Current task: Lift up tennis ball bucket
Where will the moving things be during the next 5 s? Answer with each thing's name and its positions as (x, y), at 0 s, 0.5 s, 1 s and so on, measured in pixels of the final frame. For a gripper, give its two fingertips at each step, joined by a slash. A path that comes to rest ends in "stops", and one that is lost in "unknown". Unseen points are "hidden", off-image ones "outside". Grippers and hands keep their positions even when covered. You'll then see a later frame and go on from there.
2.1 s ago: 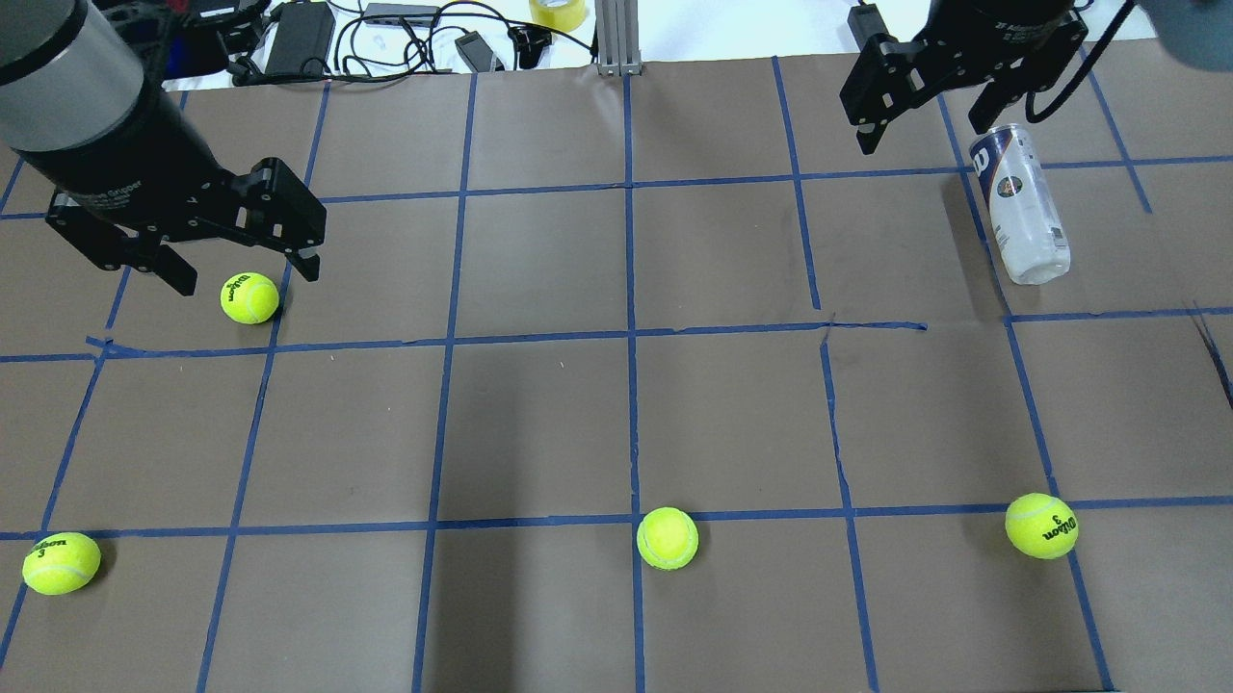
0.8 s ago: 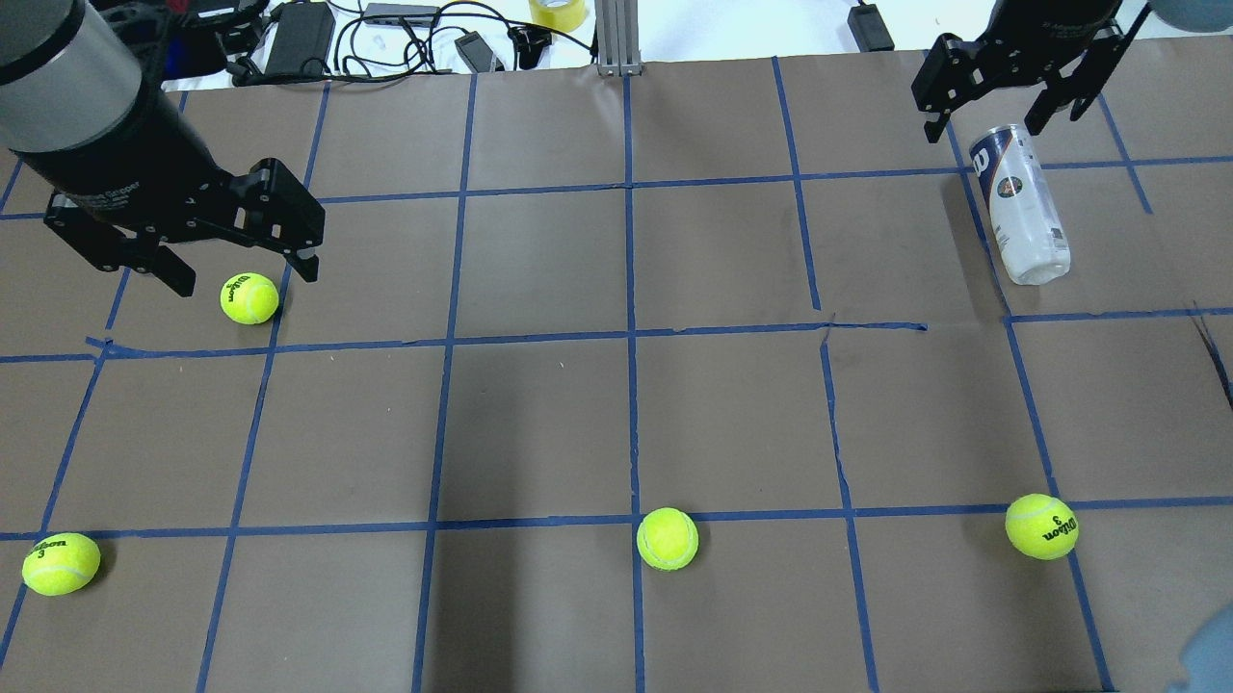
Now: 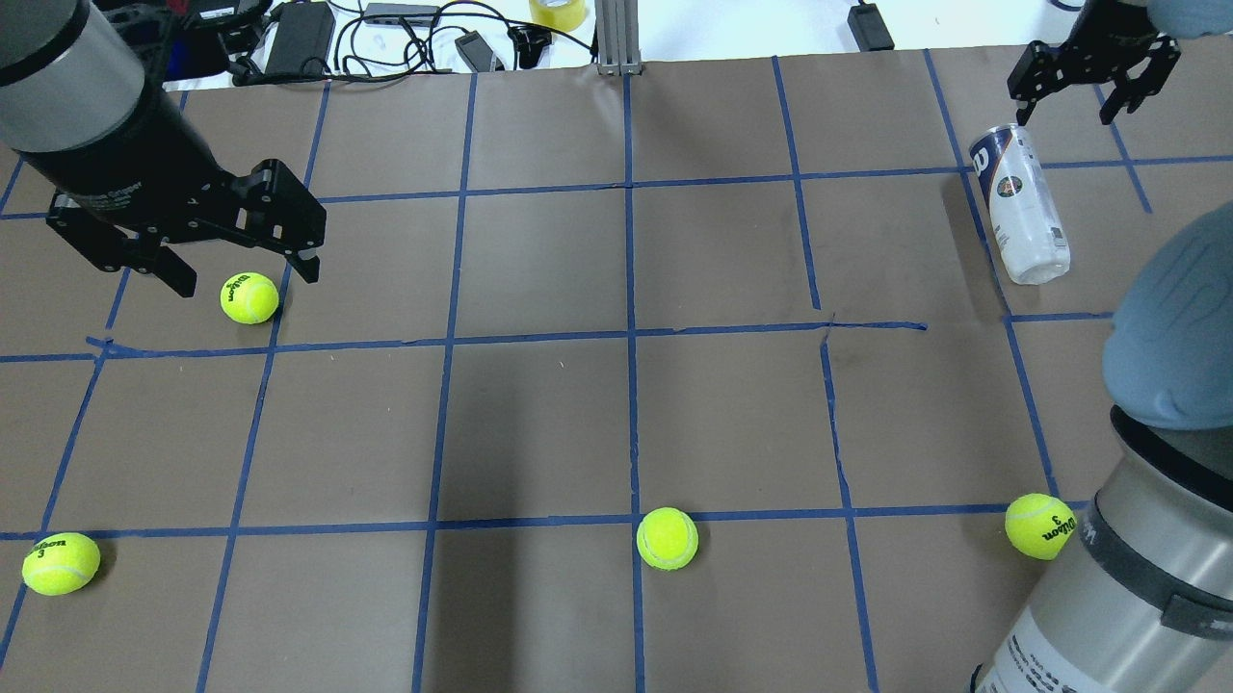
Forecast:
white and navy tennis ball can: (1021, 204) (1021, 204) (1021, 204) (1021, 204) (1021, 204) (1020, 203) (1011, 188) (951, 167) (828, 176) (729, 224) (636, 269)
robot's left gripper: (197, 287)/(310, 272) (197, 287)/(310, 272) (196, 286)/(309, 272) (195, 286)/(308, 272) (195, 286)/(307, 271) (194, 286)/(307, 271) (195, 286)/(308, 271) (196, 286)/(309, 272) (194, 286)/(306, 271) (171, 284)/(286, 274) (110, 286)/(224, 281)
robot's right gripper: (1023, 120)/(1101, 119) (999, 146)/(1068, 146) (991, 157)/(1053, 159) (982, 161)/(1042, 162) (965, 168)/(1024, 168) (966, 167)/(1021, 166) (969, 155)/(1016, 154) (908, 119)/(955, 112) (734, 138)/(778, 121) (624, 191)/(671, 174) (569, 237)/(610, 210)

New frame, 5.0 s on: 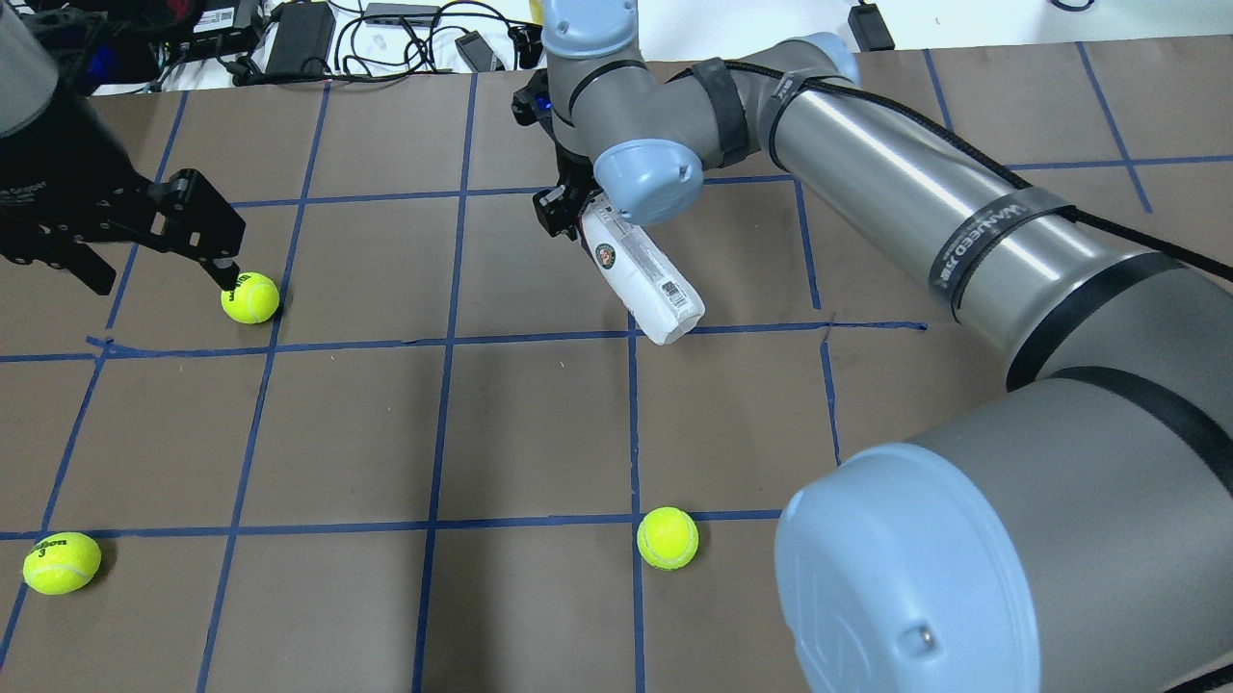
white and navy tennis ball can: (638, 268) (613, 282) (581, 275) (602, 292) stops
robot's left gripper: (116, 286)/(232, 281) (69, 293)/(180, 282) (62, 293)/(174, 281) (63, 290)/(174, 278) (58, 287)/(170, 275) (67, 284)/(177, 271) (128, 273)/(226, 254) (258, 249)/(330, 221) (363, 249)/(413, 219) (433, 253)/(479, 230) (481, 276)/(524, 256)
robot's right gripper: (573, 233)/(615, 207) (541, 276)/(564, 235) (513, 294)/(515, 246) (540, 318)/(539, 271) (547, 336)/(546, 274) (539, 331)/(539, 267) (555, 290)/(566, 220) (640, 235)/(670, 162) (743, 199)/(803, 136) (778, 171)/(868, 130) (875, 165)/(979, 139)

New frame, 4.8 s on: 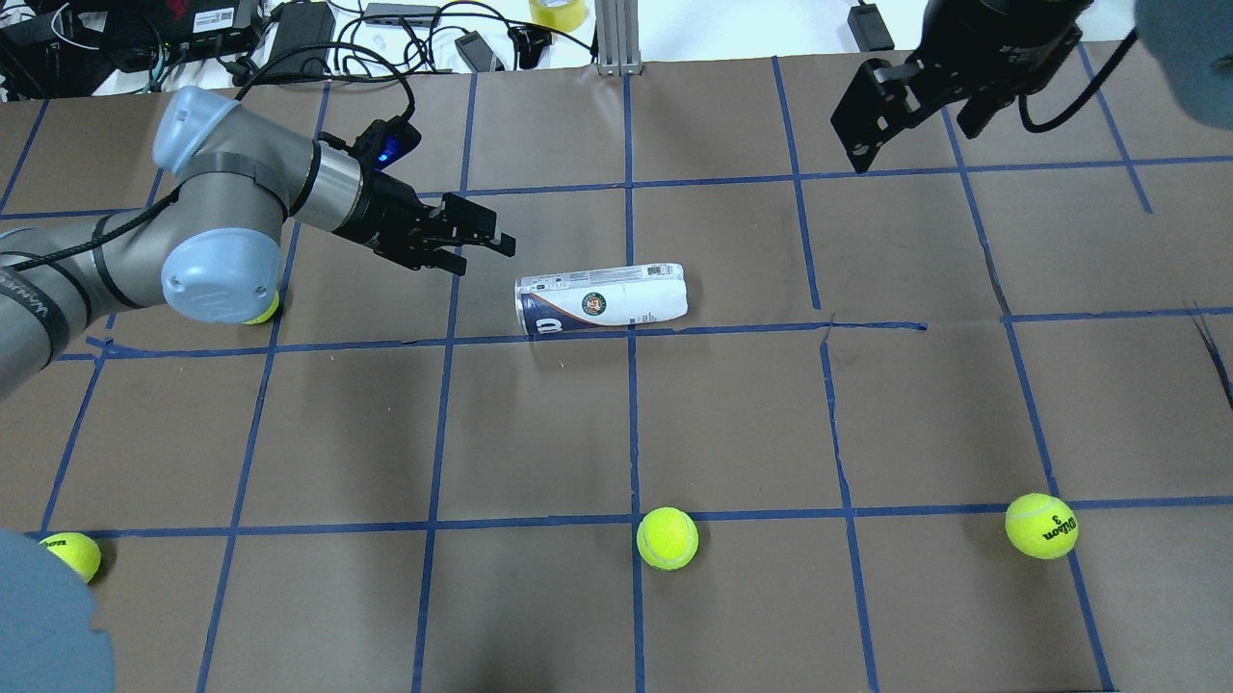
white and navy tennis ball can: (601, 300) (601, 300) (603, 299) (598, 284) (561, 234) (512, 191) (490, 181) (495, 206) (501, 225) stops
robot's left gripper: (466, 267)/(511, 248) (501, 290)/(542, 270) (526, 304)/(566, 282) (544, 282)/(558, 271) (538, 201)/(541, 197) (497, 129)/(501, 125) (480, 148)/(485, 148) (502, 188)/(506, 189) (513, 203)/(518, 204) (505, 202)/(535, 209) (474, 174)/(544, 189)
robot's right gripper: (857, 162)/(958, 132) (879, 168)/(987, 146) (877, 162)/(988, 150) (877, 162)/(989, 152) (879, 170)/(991, 160) stops

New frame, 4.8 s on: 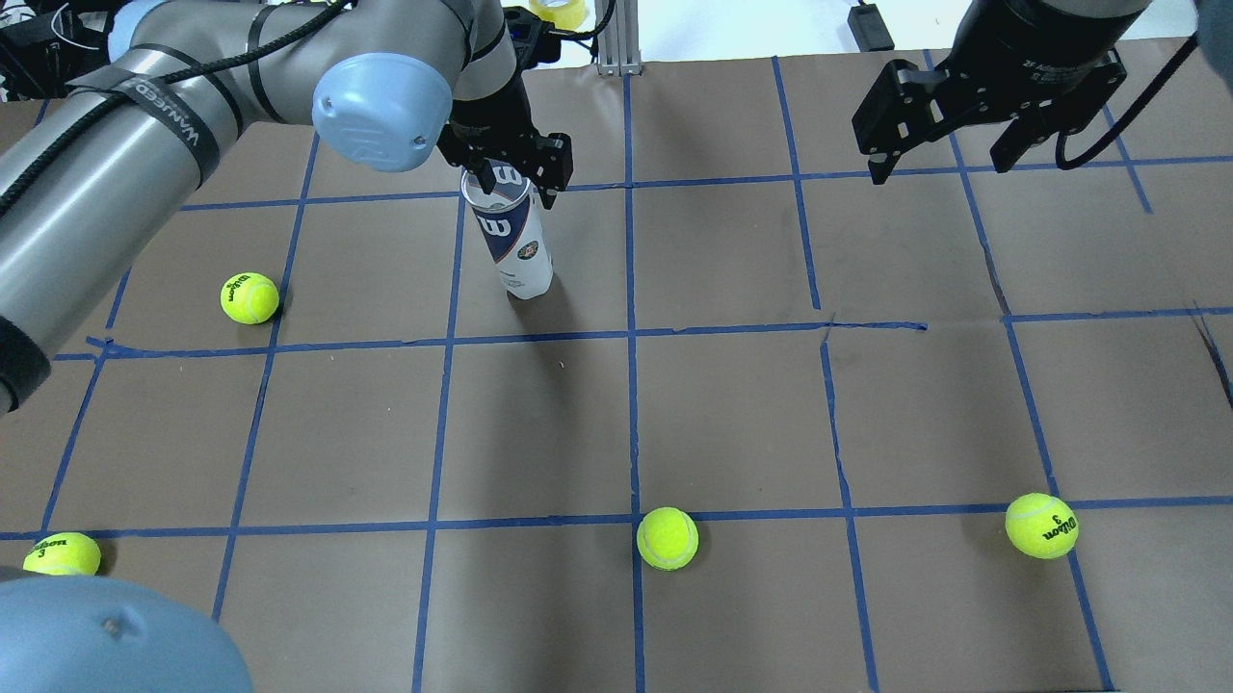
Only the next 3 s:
robot's left gripper: (493, 189)/(543, 200) (434, 150)/(517, 167) (290, 133)/(387, 142) (235, 194)/(334, 196) (234, 212)/(335, 212) stops

